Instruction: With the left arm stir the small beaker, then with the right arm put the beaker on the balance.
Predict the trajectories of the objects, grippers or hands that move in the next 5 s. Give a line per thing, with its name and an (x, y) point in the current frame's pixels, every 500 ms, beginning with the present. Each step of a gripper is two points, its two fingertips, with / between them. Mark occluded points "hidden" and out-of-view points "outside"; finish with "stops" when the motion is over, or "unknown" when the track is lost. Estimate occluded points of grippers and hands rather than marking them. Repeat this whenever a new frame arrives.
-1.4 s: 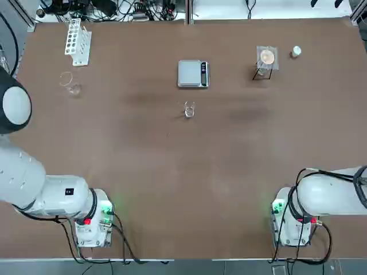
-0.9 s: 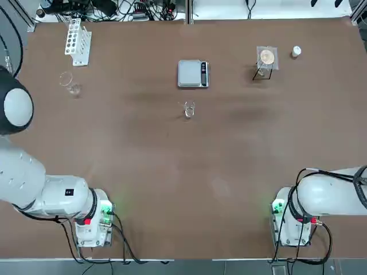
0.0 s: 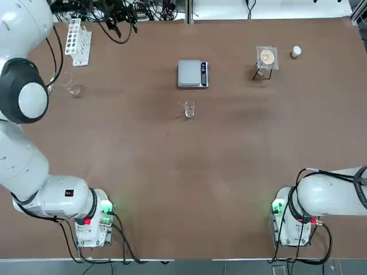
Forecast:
left gripper: (120, 37)/(136, 32) (140, 59)/(155, 54) (160, 81)/(173, 77) (176, 100)/(187, 95) (176, 104)/(186, 100) (177, 107)/(186, 104) (180, 106)/(184, 105) stops

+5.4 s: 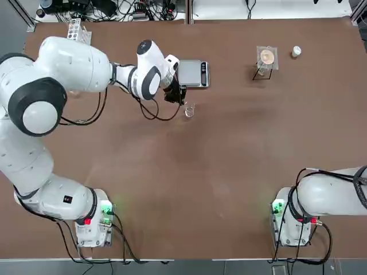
left gripper: (182, 104)/(184, 103) (183, 104)/(185, 103) (185, 103)/(186, 102) (186, 102)/(188, 101) (187, 98)/(188, 98) (188, 103)/(190, 103) (189, 101)/(191, 100) (189, 104)/(191, 103) (189, 102)/(191, 101) (189, 99)/(191, 99) (190, 102)/(192, 101)

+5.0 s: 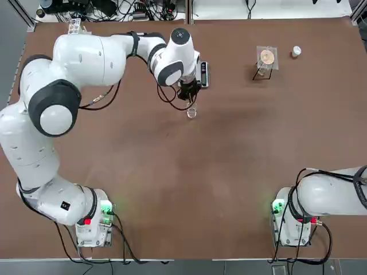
glass stirring rod: (192, 105) (192, 107) (191, 104) (193, 108) (192, 105) (191, 101) (190, 97) (190, 95) (178, 78) (147, 62) (105, 60)
left gripper: (190, 102)/(192, 101) (191, 104)/(193, 103) (190, 101)/(191, 100) (192, 105)/(194, 105) (192, 102)/(193, 102) (190, 97)/(192, 97) (189, 94)/(190, 93) (188, 92)/(190, 91) (175, 74)/(177, 73) (145, 58)/(147, 58) (102, 56)/(104, 56)
right gripper: (314, 3)/(338, 3) (314, 3)/(338, 2) (314, 3)/(338, 2) (314, 3)/(338, 2) (314, 2)/(338, 1) (314, 2)/(338, 1) (314, 2)/(338, 0) (314, 2)/(337, 0) (315, 1)/(321, 4) (316, 1)/(314, 8) (310, 5)/(308, 16)

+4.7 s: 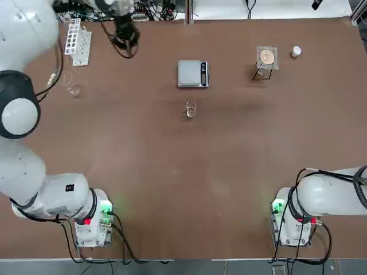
glass stirring rod: (131, 56) (89, 63) (46, 70) (49, 72) (52, 69) (56, 71) (62, 76) (65, 78) (67, 79) (68, 80) (69, 80)
left gripper: (128, 52)/(130, 52) (85, 59)/(87, 58) (42, 66)/(44, 65) (45, 68)/(46, 67) (47, 65)/(48, 64) (52, 67)/(53, 66) (57, 73)/(59, 72) (60, 75)/(62, 73) (57, 68)/(63, 66) (52, 60)/(63, 57) (48, 49)/(63, 46)
right gripper: (315, 2)/(314, 9) (307, 8)/(304, 20) (299, 14)/(293, 30) (267, 18)/(264, 36) (239, 33)/(236, 50) (219, 54)/(216, 72) (210, 76)/(209, 95) (208, 89)/(209, 108) (208, 92)/(209, 111) (209, 93)/(210, 112) (208, 95)/(209, 114)

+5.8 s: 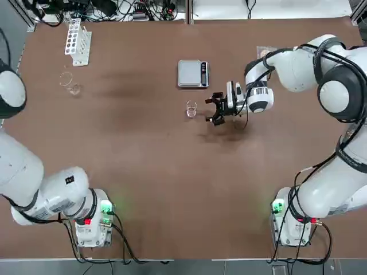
left gripper: (41, 21)/(60, 16) (47, 17)/(66, 13) (52, 15)/(72, 11) (56, 15)/(76, 11) stops
right gripper: (205, 101)/(206, 119) (204, 101)/(204, 119) (202, 102)/(202, 119) (200, 102)/(199, 119) (197, 102)/(196, 119) (195, 103)/(194, 120) (193, 105)/(192, 122) (192, 106)/(191, 123) (191, 107)/(189, 124) (190, 108)/(188, 125) (188, 110)/(187, 122)

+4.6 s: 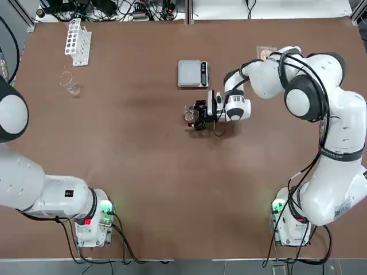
small glass beaker: (189, 113) (189, 113) (190, 109) (190, 98) (192, 83) (196, 64) stops
right gripper: (190, 108)/(188, 125) (188, 111)/(187, 121) (189, 107)/(188, 117) (189, 95)/(188, 106) (191, 80)/(189, 90) (193, 62)/(191, 72) stops

